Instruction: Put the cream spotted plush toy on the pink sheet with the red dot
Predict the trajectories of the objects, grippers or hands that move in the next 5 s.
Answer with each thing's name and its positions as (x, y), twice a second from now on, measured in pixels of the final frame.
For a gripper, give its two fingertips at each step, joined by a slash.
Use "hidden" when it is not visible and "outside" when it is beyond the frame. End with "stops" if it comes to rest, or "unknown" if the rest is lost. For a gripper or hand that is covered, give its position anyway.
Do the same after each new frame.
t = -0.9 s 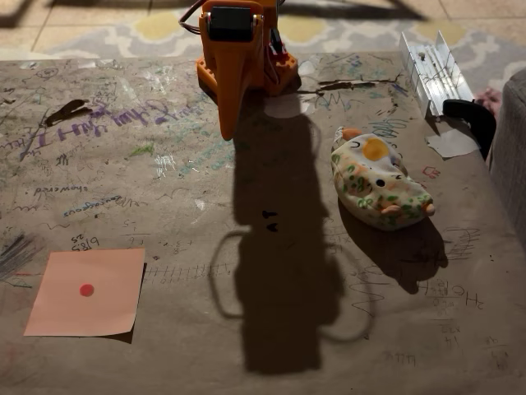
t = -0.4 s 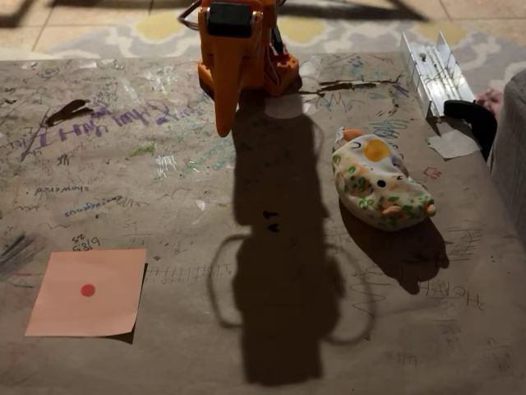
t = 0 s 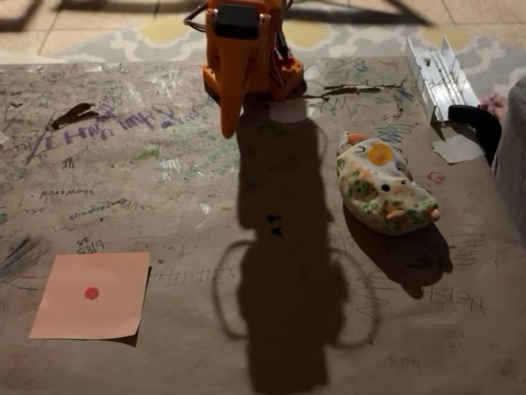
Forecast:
cream spotted plush toy: (385, 186) (391, 196) (388, 186) (371, 162) hidden hidden hidden hidden hidden (119, 286) (119, 286)
orange robot gripper: (229, 134)/(228, 138) (317, 150)/(390, 130) (338, 183)/(405, 177) (347, 151)/(385, 156) outside outside outside outside outside (98, 86)/(157, 96) (187, 119)/(201, 124)

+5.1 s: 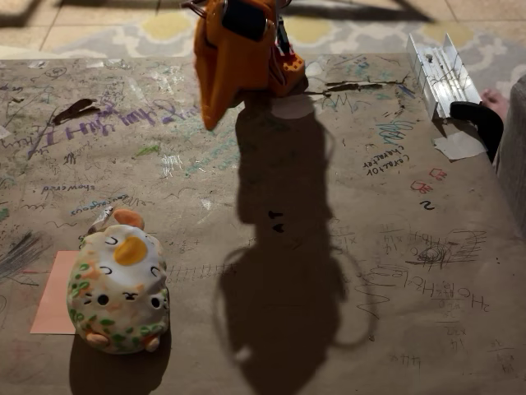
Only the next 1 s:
orange robot gripper: (205, 126)/(210, 130) (211, 135)/(211, 139) (208, 135)/(208, 139)

